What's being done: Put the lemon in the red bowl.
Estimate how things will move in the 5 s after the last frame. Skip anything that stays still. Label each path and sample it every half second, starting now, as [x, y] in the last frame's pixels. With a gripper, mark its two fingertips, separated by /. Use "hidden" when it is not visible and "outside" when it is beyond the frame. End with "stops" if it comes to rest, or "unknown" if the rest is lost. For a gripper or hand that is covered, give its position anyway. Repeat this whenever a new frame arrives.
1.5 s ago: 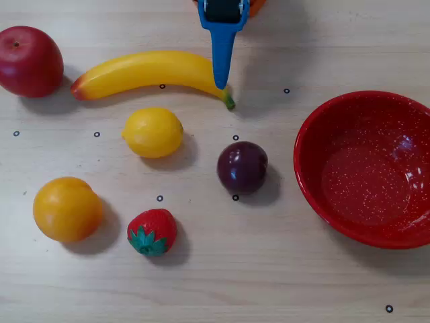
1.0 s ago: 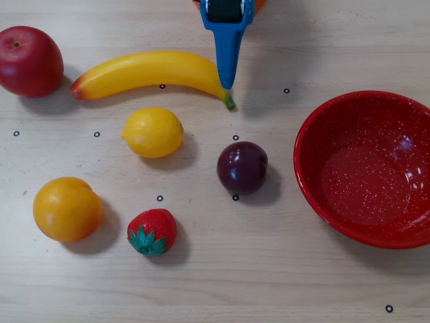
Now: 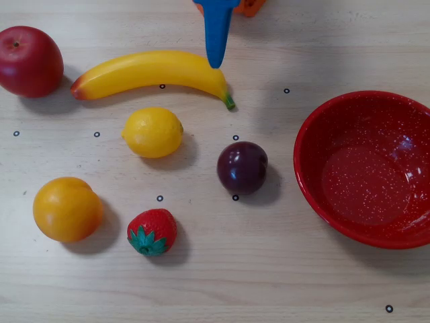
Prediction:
blue gripper: [215, 67]/[216, 67] [192, 78]/[193, 76] [170, 88]/[171, 85] [153, 121]/[155, 94] [149, 147]/[151, 98] [152, 167]/[149, 105] [159, 188]/[149, 111] [162, 198]/[149, 115] [163, 201]/[150, 116] [164, 200]/[150, 117] [166, 192]/[150, 116]

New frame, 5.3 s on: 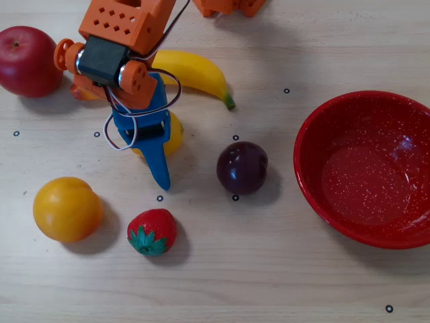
yellow lemon: [153, 133] [153, 135] [152, 118] [186, 95] [261, 74] [375, 93] [375, 150] [365, 165] [351, 154] [348, 151] [348, 150]
blue gripper: [167, 189]/[150, 116] [166, 178]/[150, 116] [161, 157]/[148, 101] [191, 135]/[183, 82] [270, 117]/[256, 64] [414, 127]/[363, 73] [422, 168]/[357, 121] [376, 150]/[326, 117] [294, 95]/[280, 78] [235, 82]/[233, 75] [215, 92]/[216, 86]

